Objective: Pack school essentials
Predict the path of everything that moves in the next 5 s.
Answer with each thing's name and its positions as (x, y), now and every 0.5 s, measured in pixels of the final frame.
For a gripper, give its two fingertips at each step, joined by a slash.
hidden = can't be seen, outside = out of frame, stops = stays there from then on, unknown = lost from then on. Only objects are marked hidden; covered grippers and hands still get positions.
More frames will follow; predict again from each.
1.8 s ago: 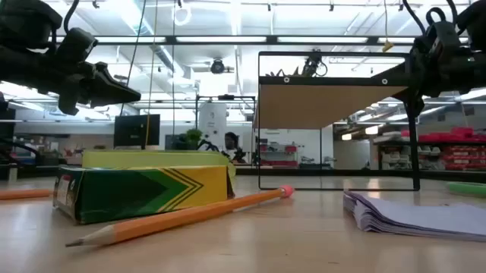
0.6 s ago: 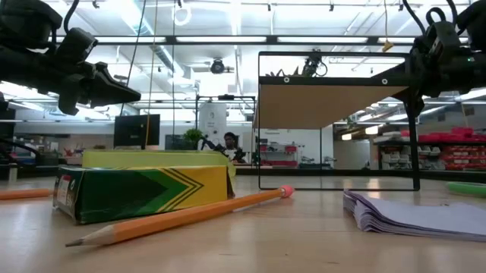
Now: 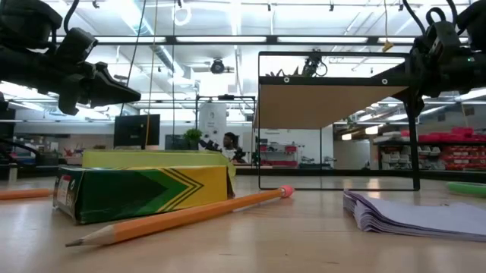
robot's left gripper: (140, 97)/(139, 98) (140, 96)/(139, 96) (134, 72)/(133, 70) (103, 112)/(100, 106) (59, 129)/(57, 124) (10, 139)/(9, 136) outside outside outside outside outside

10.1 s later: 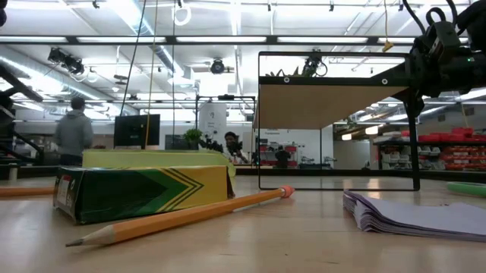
robot's left gripper: outside outside outside outside outside outside (11, 147)/(4, 149) (36, 148)/(30, 151) (1, 171)/outside outside outside
robot's right gripper: (368, 83)/(367, 89) (368, 83)/(367, 89) (368, 83)/(367, 89) (368, 83)/(367, 89) (368, 83)/(367, 89) (368, 83)/(367, 89) (368, 83)/(367, 89) (368, 81)/(367, 88) (369, 39)/(367, 47) (334, 17)/(331, 26) (257, 10)/(256, 18)

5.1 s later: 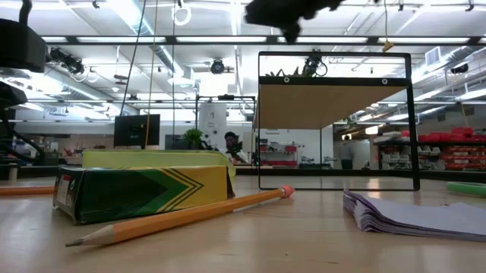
orange pencil: (27, 190) (27, 190) (27, 190) (27, 190) (27, 196) (20, 204) (13, 208) (10, 201) (24, 180) (67, 162) (111, 144)
green and yellow crayon box: (141, 192) (141, 192) (141, 192) (141, 192) (141, 192) (135, 192) (134, 193) (134, 193) (136, 193) (146, 192) (156, 191)
robot's left gripper: outside outside outside outside outside outside outside outside outside (22, 141)/(16, 141) (94, 128)/(92, 128)
robot's right gripper: (242, 14)/(241, 21) (193, 20)/(193, 27) (159, 30)/(162, 35) outside/(153, 1) outside outside outside outside/(85, 7) outside outside outside

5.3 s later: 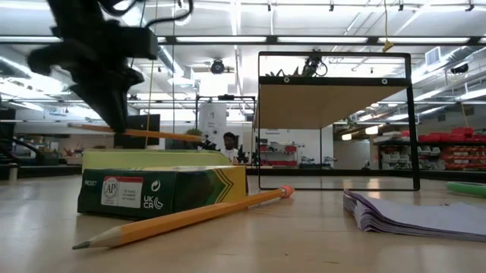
orange pencil: (137, 133) (158, 137) (169, 140) hidden hidden hidden hidden hidden hidden hidden hidden
robot's left gripper: (125, 132)/(124, 132) (153, 134)/(152, 135) (164, 143)/(163, 143) (161, 153)/(160, 153) (159, 159)/(159, 159) (160, 160)/(157, 163) (159, 139)/(155, 142) (168, 116)/(163, 119) (187, 43)/(187, 38) (191, 8)/outside (170, 25)/(169, 9)

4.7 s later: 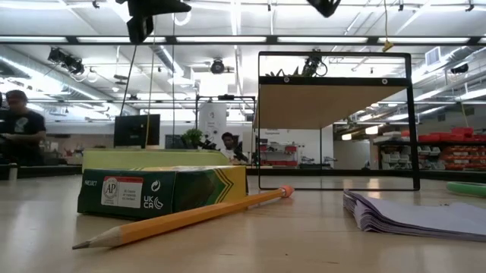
robot's left gripper: (189, 8)/outside (151, 45)/(146, 22) (122, 73)/(120, 53) (101, 117)/(118, 100) (122, 102)/(147, 90) (155, 148)/(222, 120) (158, 144)/(224, 128) (165, 154)/(245, 133) (147, 168)/(230, 154) (149, 191)/(234, 182) (147, 199)/(223, 195)
robot's right gripper: outside outside/(272, 7) outside outside outside outside outside outside outside stops

